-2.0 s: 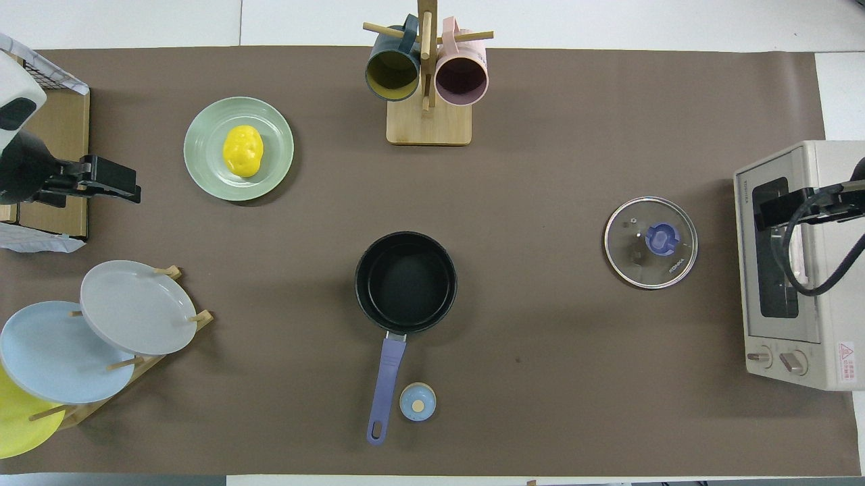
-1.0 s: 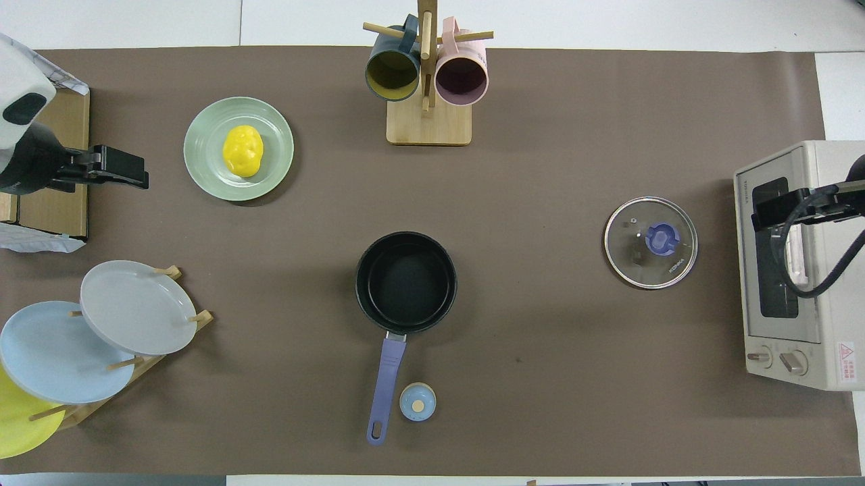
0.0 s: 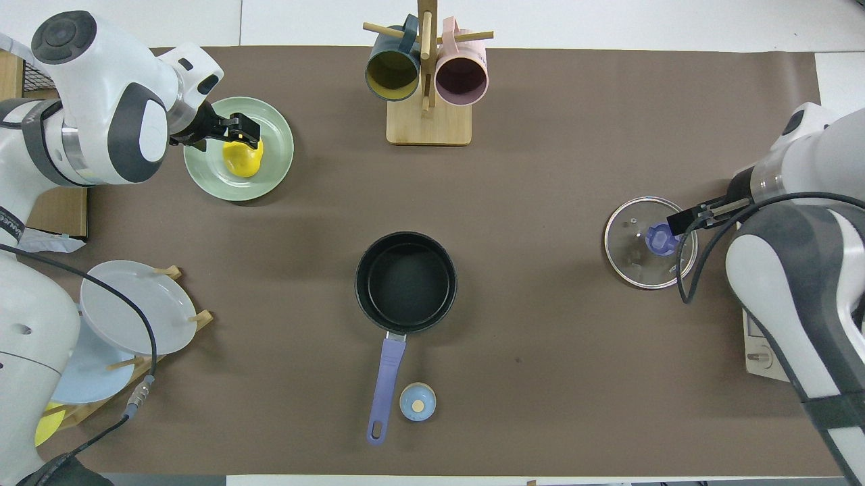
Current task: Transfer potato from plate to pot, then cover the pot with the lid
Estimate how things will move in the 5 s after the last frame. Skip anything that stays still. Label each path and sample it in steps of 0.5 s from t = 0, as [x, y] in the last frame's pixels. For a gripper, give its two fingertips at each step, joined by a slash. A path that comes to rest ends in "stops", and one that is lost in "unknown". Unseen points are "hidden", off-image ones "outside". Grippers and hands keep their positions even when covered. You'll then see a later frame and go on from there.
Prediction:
yellow potato: [243, 151] [243, 151] [243, 151] [240, 152] [236, 151] [228, 167] [354, 267] [390, 286] [397, 290] [403, 301] hidden
glass lid with blue knob: [650, 243] [650, 243] [650, 243] [650, 243] [650, 243] [650, 243] [649, 245] [636, 237] [603, 234] [585, 233] [583, 234]
robot's left gripper: [252, 141]/[205, 144] [258, 136]/[211, 136] [262, 142]/[216, 142] [256, 143]/[225, 142] [243, 129]/[210, 131] [269, 171]/[226, 176] [374, 257]/[335, 258] [405, 271]/[370, 271] [412, 273]/[378, 272] [419, 290]/[386, 287] [424, 294]/[391, 291]
robot's right gripper: [730, 209]/[674, 226] [688, 224]/[640, 239] [685, 230]/[638, 244] [686, 233]/[641, 246] [683, 235]/[640, 247] [678, 235]/[641, 246] [675, 238]/[644, 248] [663, 225]/[631, 239] [619, 217]/[586, 235] [612, 220]/[578, 236] [608, 221]/[573, 237]

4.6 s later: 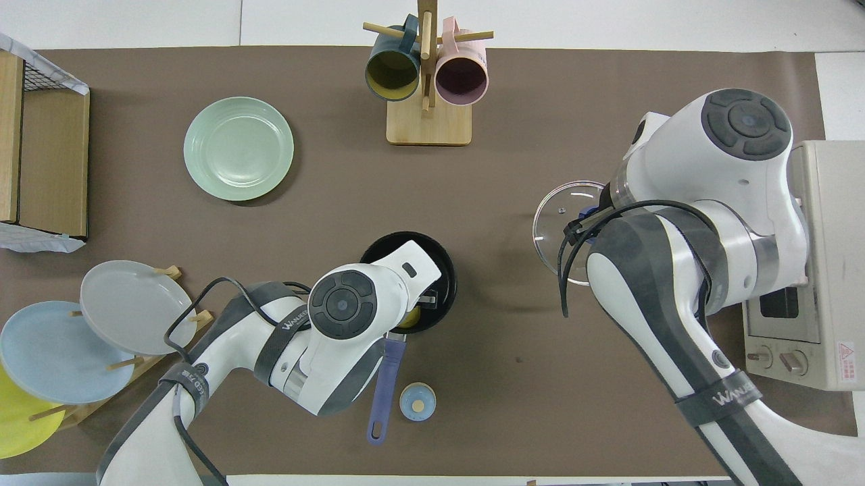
glass lid with blue knob: [584, 234] [583, 234] [581, 234] [564, 237] [465, 261] [408, 278] [408, 272] [400, 276] stops
robot's left gripper: [420, 292]/[388, 289] [423, 294]/[391, 291] [431, 297]/[383, 291] [380, 254]/[321, 256] [232, 228]/[163, 233] [137, 212]/[66, 217] [96, 203]/[21, 211] [123, 215]/[52, 221] [108, 195]/[37, 203] [117, 203]/[46, 210] [112, 204]/[41, 209]
robot's right gripper: [610, 220]/[576, 236] [608, 221]/[573, 237] [602, 223]/[568, 238] [589, 226]/[554, 240] [474, 264]/[433, 276] [431, 270]/[392, 281] [424, 269]/[387, 280] [413, 275]/[377, 288] [414, 276]/[379, 289] stops

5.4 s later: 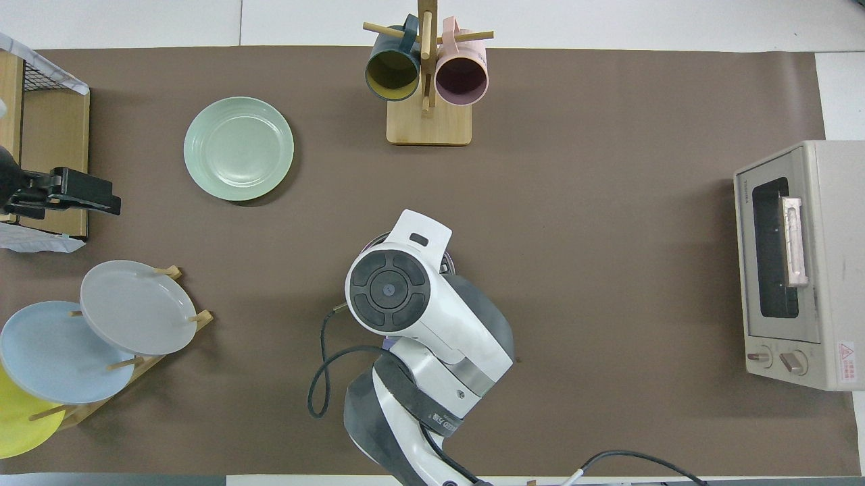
robot's right gripper: [420, 277]/[384, 290] [421, 278]/[385, 290] [423, 281]/[373, 299] [424, 267]/[370, 285] [537, 225]/[467, 233] [744, 206]/[667, 213] [801, 209]/[722, 218] [807, 209]/[729, 217] [809, 211]/[731, 218] [822, 212]/[744, 217] [826, 212]/[748, 216]

